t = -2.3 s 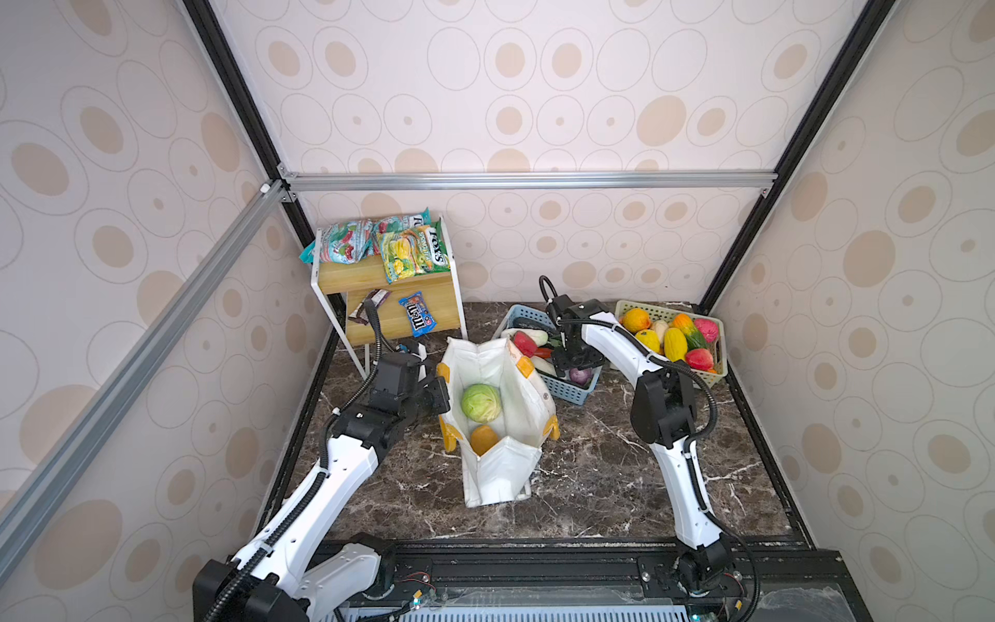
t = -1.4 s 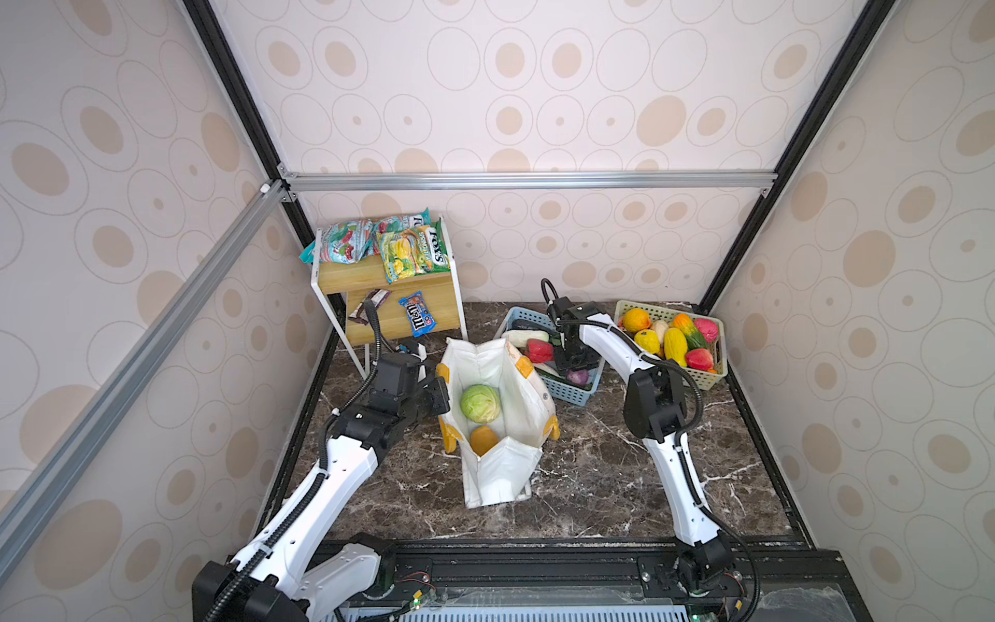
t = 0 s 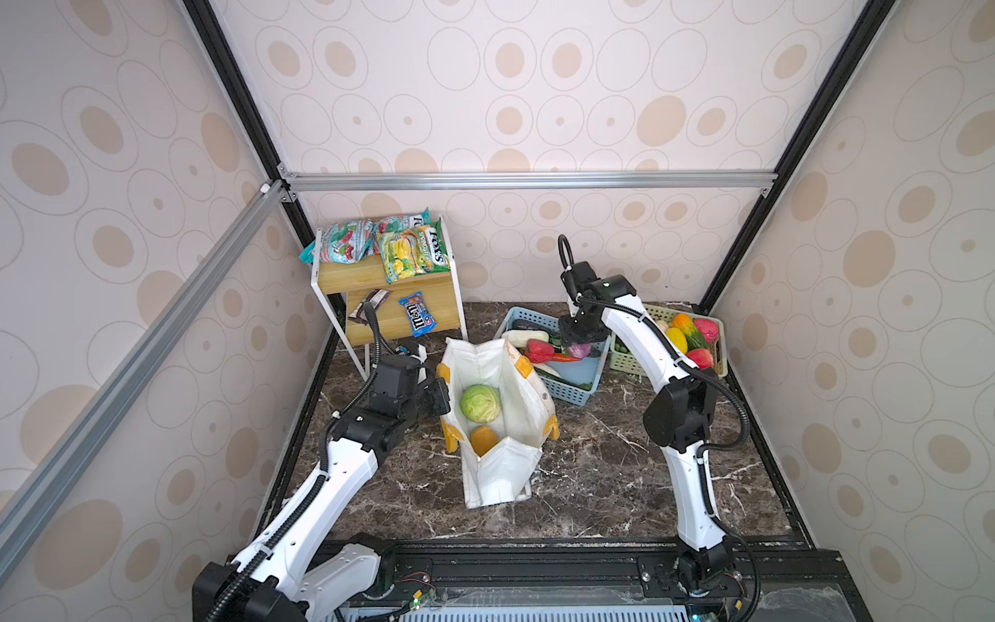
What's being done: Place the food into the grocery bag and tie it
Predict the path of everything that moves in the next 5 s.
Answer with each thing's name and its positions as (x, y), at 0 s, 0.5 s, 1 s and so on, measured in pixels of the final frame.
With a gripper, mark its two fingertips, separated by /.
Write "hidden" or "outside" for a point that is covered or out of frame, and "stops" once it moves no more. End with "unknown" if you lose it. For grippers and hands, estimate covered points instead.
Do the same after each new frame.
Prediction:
red bell pepper: (539, 350) (541, 351) (541, 351) (541, 351) (539, 351) (541, 351) (557, 358) (563, 361) stops
right gripper: (567, 345)/(591, 342) (565, 343)/(585, 341) (563, 358)/(590, 355) (563, 367)/(589, 362) (563, 369)/(589, 362) (564, 369)/(589, 362) (571, 353)/(592, 348) (568, 342)/(589, 338) (556, 337)/(576, 334) (536, 339)/(553, 339) (509, 353)/(525, 356)

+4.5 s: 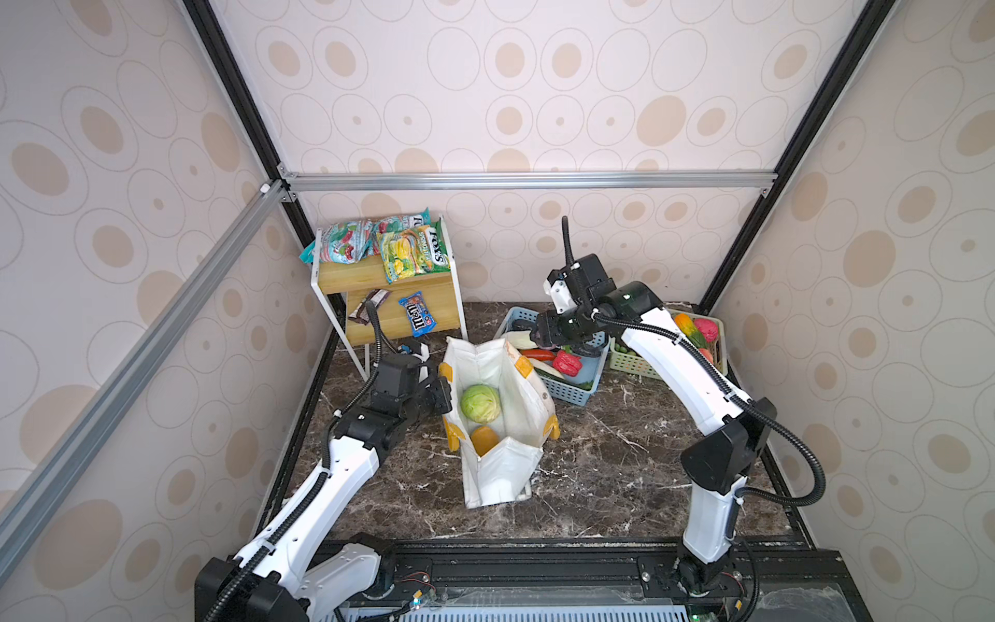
right gripper: (535, 339)/(552, 339) (507, 354)/(523, 357) (479, 372)/(495, 378) (473, 396)/(489, 403) (475, 409)/(491, 414) (476, 416)/(493, 420) (477, 421)/(495, 424) (474, 419)/(497, 422) (471, 416)/(498, 418) (471, 402)/(494, 402) (497, 363)/(517, 370)

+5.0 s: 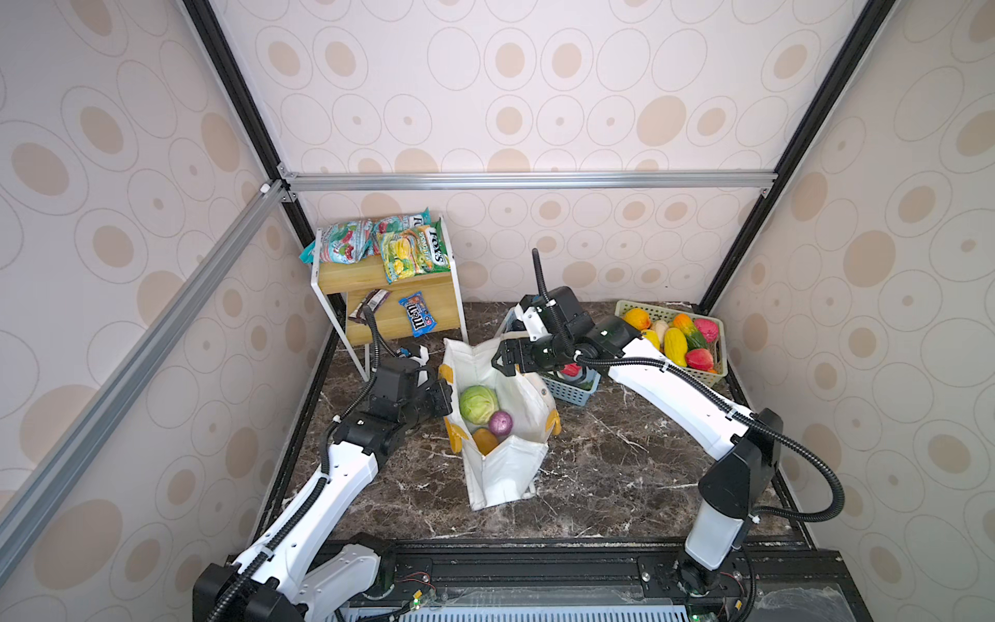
right gripper: (494, 365)/(515, 372) (526, 338)/(541, 350) (535, 342)/(546, 356) (535, 340)/(545, 354) (529, 335)/(540, 351) (523, 329)/(535, 347) (523, 327)/(533, 346) (527, 330)/(536, 349) (531, 331)/(542, 347) (539, 325)/(549, 341) (547, 317)/(558, 334)

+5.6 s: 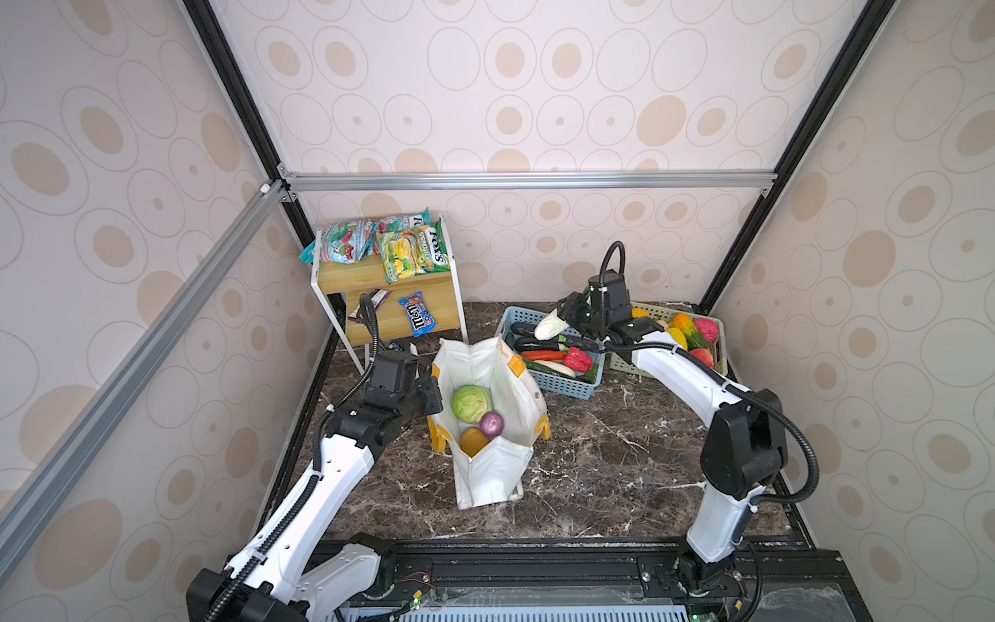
white radish with green leaves: (561, 319) (557, 330) (535, 342) (509, 360) (487, 389) (480, 401) (477, 411) stops
right gripper: (558, 308)/(569, 325) (553, 321)/(566, 337) (531, 333)/(546, 348) (500, 353)/(516, 366) (476, 383)/(494, 393) (470, 400)/(490, 407) (468, 417)/(488, 420) (468, 424)/(490, 427) (467, 424)/(491, 428) (463, 415)/(487, 420) (460, 406)/(483, 413)

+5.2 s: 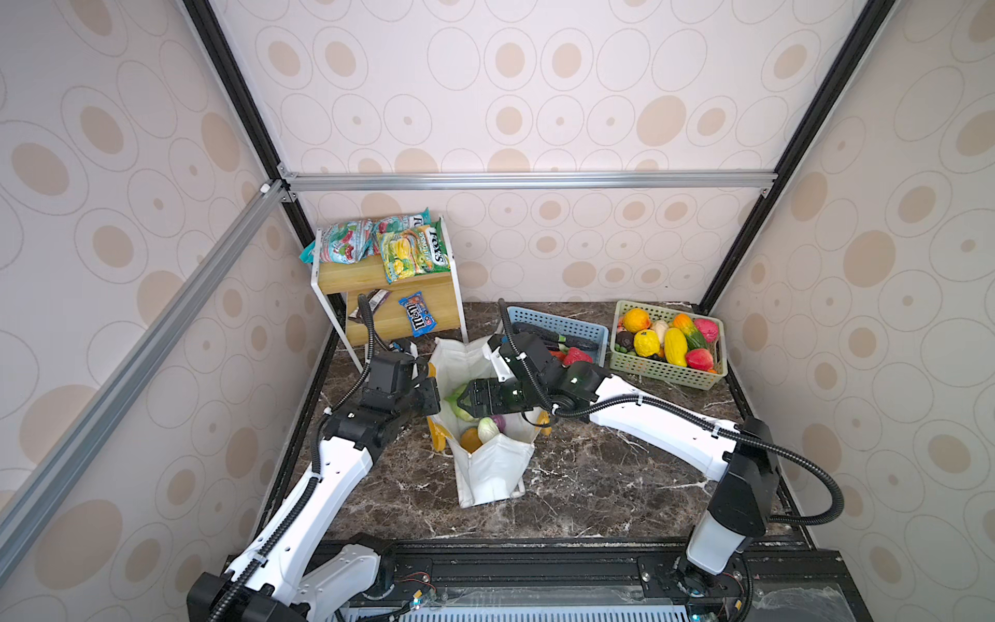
white grocery bag with yellow handles: (488, 420) (479, 417) (467, 412) stops
purple onion: (494, 423) (487, 419) (476, 415) stops
green cucumber: hidden hidden (550, 370) (552, 371) (554, 372) (556, 372) (558, 371) (559, 370) (560, 369) (561, 360) (563, 349)
right gripper: (459, 403)/(482, 411) (492, 377)/(508, 390) (535, 347)/(540, 367) (523, 352)/(534, 370) (512, 359)/(526, 374) (515, 352)/(528, 368) (522, 349)/(533, 365) (530, 354)/(540, 368) (537, 359)/(546, 371) (544, 352)/(552, 363) (549, 341)/(558, 351)

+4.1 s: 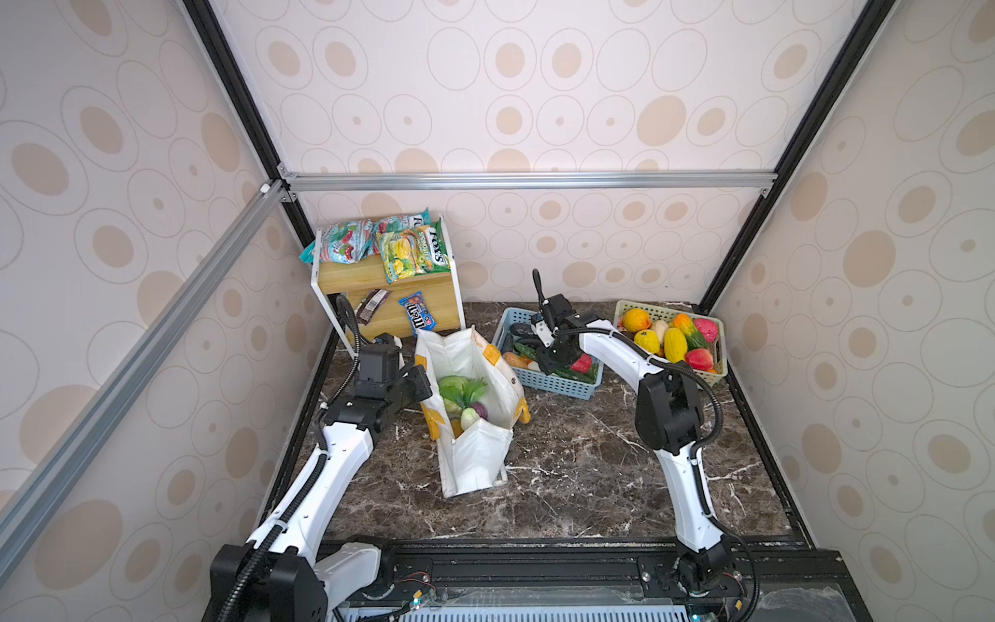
green cucumber: (560, 369) (562, 357) (564, 346) (566, 334) (559, 328) (541, 333) (521, 341) (499, 357) (485, 375) (480, 383) (476, 392)
right gripper: (539, 361)/(547, 372) (545, 349)/(553, 360) (551, 338)/(560, 348) (557, 327)/(566, 336) (551, 323)/(562, 331) (534, 329)/(545, 337) (513, 338)/(524, 346) (491, 354)/(503, 362) (477, 375)/(491, 382) (474, 388)/(488, 394) (472, 402)/(486, 405)

